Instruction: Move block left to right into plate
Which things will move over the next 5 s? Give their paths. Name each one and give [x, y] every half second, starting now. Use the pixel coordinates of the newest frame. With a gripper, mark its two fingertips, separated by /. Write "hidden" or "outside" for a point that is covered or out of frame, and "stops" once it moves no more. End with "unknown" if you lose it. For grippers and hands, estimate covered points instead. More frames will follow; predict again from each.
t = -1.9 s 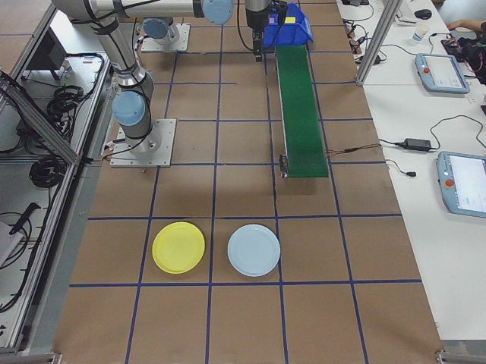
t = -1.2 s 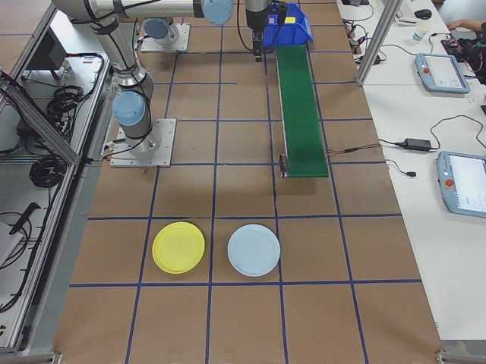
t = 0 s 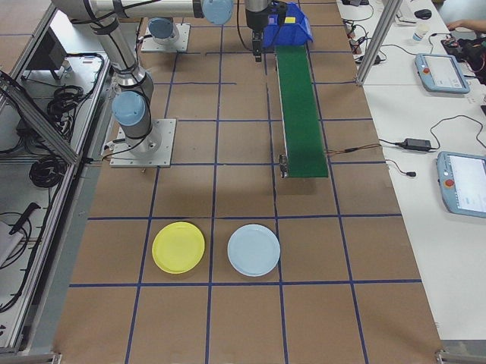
right gripper: outside outside outside [289, 9]/[283, 9] [290, 10]/[284, 10] [290, 11]/[284, 11] [290, 11]/[284, 11] [290, 11]/[284, 11] [290, 13]/[286, 12] [290, 19]/[289, 14] [290, 24]/[292, 17]

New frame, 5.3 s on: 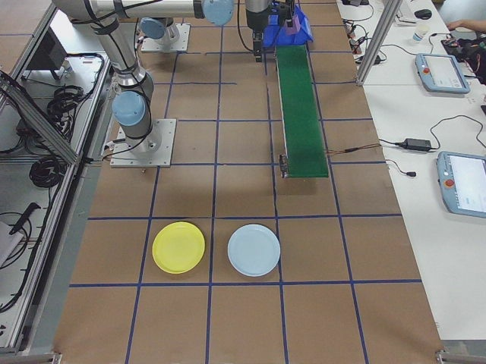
purple block: [292, 25] [292, 40] [292, 50] [292, 54] [292, 58] [293, 62] [293, 66] [294, 71] [294, 76] [295, 80] [295, 85]
yellow block: hidden hidden [290, 22] [290, 22] [290, 22] [290, 22] [290, 22] [290, 22] [293, 15] [295, 9] [293, 28]
right gripper: [290, 27]/[294, 18] [288, 32]/[293, 22] [288, 30]/[292, 20] [292, 15]/[292, 7] [293, 14]/[292, 5] [293, 18]/[291, 9] [292, 22]/[291, 13] [292, 22]/[291, 13] [295, 14]/[293, 7] [296, 9]/[295, 3] [290, 31]/[295, 21]

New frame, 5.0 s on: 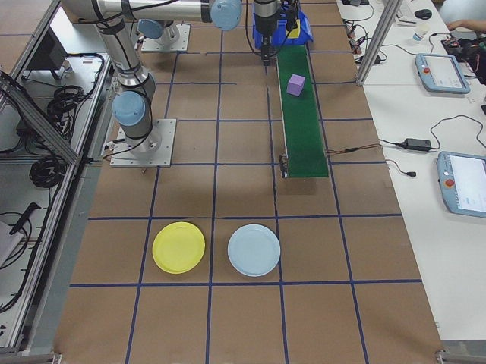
purple block: [295, 85] [296, 89] [297, 94] [298, 99] [299, 105] [299, 112] [300, 117] [301, 122] [302, 128] [303, 132] [294, 161]
yellow block: [293, 28] hidden hidden hidden hidden hidden hidden hidden [297, 71] [297, 72] [298, 77]
left gripper: [266, 65]/[266, 57] [279, 86]/[282, 75] [286, 99]/[291, 86] [288, 104]/[294, 91] [291, 108]/[296, 95] [293, 113]/[298, 100] [296, 120]/[301, 107] [298, 128]/[303, 114] [300, 136]/[304, 122] [301, 141]/[305, 127] [294, 171]/[296, 156]

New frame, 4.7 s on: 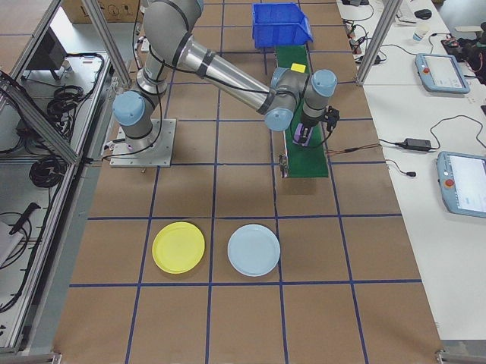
purple block: [303, 134] [287, 182] [272, 220] [262, 240] [258, 246] stops
yellow block: [298, 74] [298, 80] [299, 86] [300, 91] [300, 95] [301, 100] [301, 104] [302, 111] [303, 117] [304, 124] [305, 128]
left gripper: [301, 143]/[305, 128] [288, 192]/[288, 176] [275, 232]/[273, 215] [263, 255]/[263, 235] [267, 249]/[267, 229] [279, 229]/[279, 211] [291, 210]/[290, 192] [302, 168]/[302, 152] [307, 142]/[308, 127] [307, 131]/[310, 118] [305, 135]/[309, 121]

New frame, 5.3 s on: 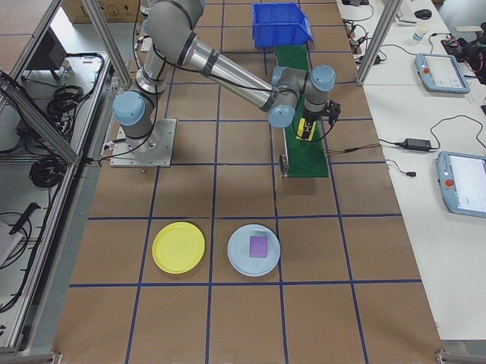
yellow block: [306, 130] [300, 135] [283, 150] [243, 186] [203, 222] [174, 247] stops
left gripper: [305, 138]/[308, 124] [299, 143]/[303, 129] [282, 159]/[286, 144] [242, 196]/[245, 180] [202, 233]/[205, 216] [180, 256]/[182, 237] [202, 239]/[203, 221] [224, 223]/[224, 206] [234, 173]/[234, 158] [242, 115]/[243, 103] [248, 70]/[249, 60]

